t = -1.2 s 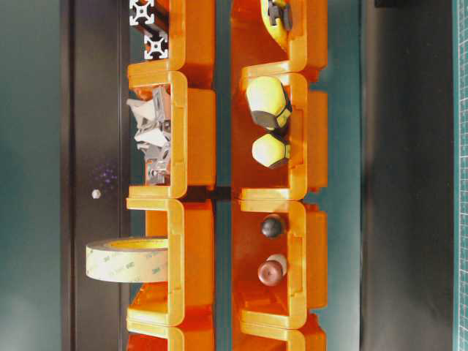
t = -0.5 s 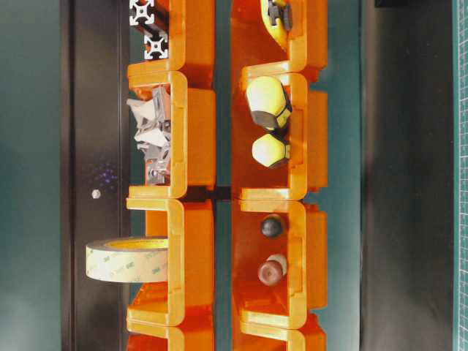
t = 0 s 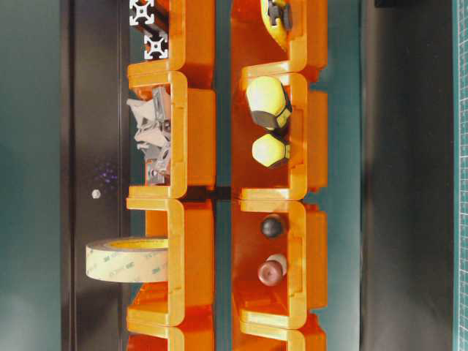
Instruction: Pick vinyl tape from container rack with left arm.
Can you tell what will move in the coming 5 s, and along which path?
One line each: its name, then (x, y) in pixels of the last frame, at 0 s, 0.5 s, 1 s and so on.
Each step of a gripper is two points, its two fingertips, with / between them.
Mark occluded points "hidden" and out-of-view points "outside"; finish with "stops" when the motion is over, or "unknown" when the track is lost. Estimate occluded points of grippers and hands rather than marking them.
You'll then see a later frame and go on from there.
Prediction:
red vinyl tape roll: (152, 349) (152, 349) (152, 349) (152, 349) (152, 349) (56, 344) (6, 334) (253, 245) (369, 231) hidden hidden
black robot gripper: outside outside outside outside outside outside outside (241, 262)/(270, 276) (365, 250)/(395, 265) (431, 234)/(467, 273) (279, 271)/(316, 327)

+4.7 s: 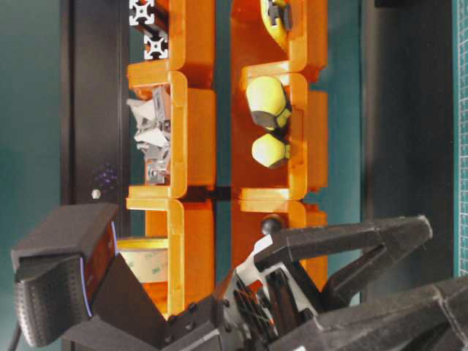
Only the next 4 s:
black robot gripper: (427, 227)/(467, 285) (196, 296)/(230, 350) outside outside outside outside outside outside outside

